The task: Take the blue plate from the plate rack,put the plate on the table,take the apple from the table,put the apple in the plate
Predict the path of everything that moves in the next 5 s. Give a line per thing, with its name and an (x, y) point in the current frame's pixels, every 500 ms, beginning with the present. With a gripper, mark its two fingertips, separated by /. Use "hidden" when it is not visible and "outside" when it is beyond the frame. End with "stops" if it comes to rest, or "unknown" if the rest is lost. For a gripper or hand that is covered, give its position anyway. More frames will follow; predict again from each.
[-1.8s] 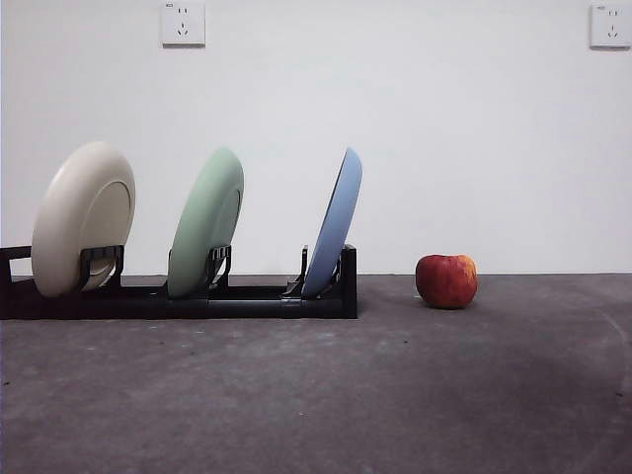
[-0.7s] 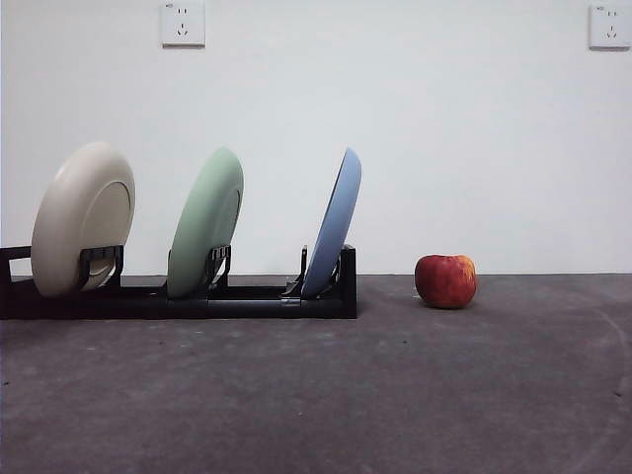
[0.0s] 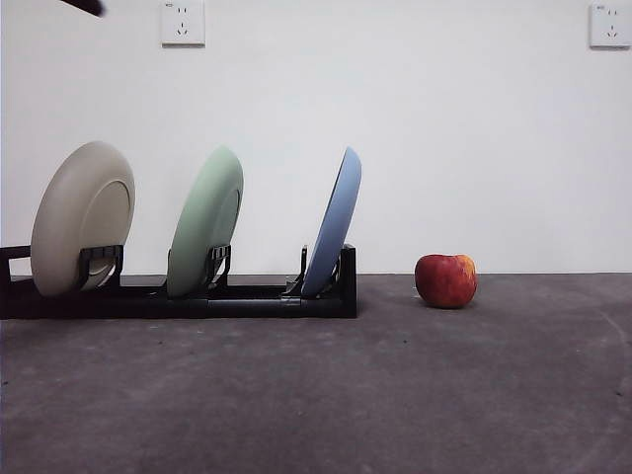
blue plate: (332, 223) (332, 223) (332, 223) (332, 223) (330, 223) (325, 218) (314, 139) (310, 83) (297, 135) (244, 295) (253, 342)
left gripper: (101, 14)/(105, 5) (222, 81)/(237, 67) (319, 140)/(352, 111) (331, 167)/(363, 148) (353, 187)/(364, 185) (341, 173)/(348, 172) (330, 77)/(339, 76) (333, 15)/(342, 15) (330, 92)/(339, 96) (273, 295)/(277, 307) (265, 323)/(272, 342)

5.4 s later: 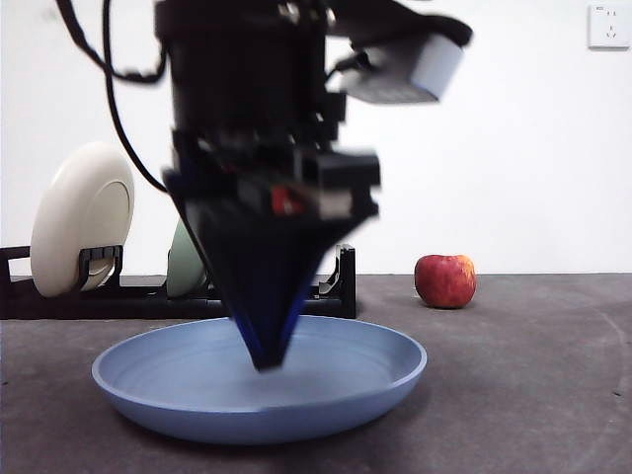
red apple: (445, 281) (445, 281) (445, 281) (445, 281) (450, 255) (437, 166) (378, 130) (313, 207) (290, 276) (282, 325) (280, 326)
left gripper: (259, 345)/(268, 369) (196, 52)/(207, 61) outside outside outside outside outside outside outside outside outside
right gripper: outside (464, 147)/(534, 182) (434, 208)/(507, 228) (418, 267)/(488, 279) (417, 264)/(480, 272) (401, 175)/(464, 184) (331, 138)/(410, 157) (257, 218)/(353, 226) (226, 289)/(333, 290) (210, 336)/(328, 339) outside

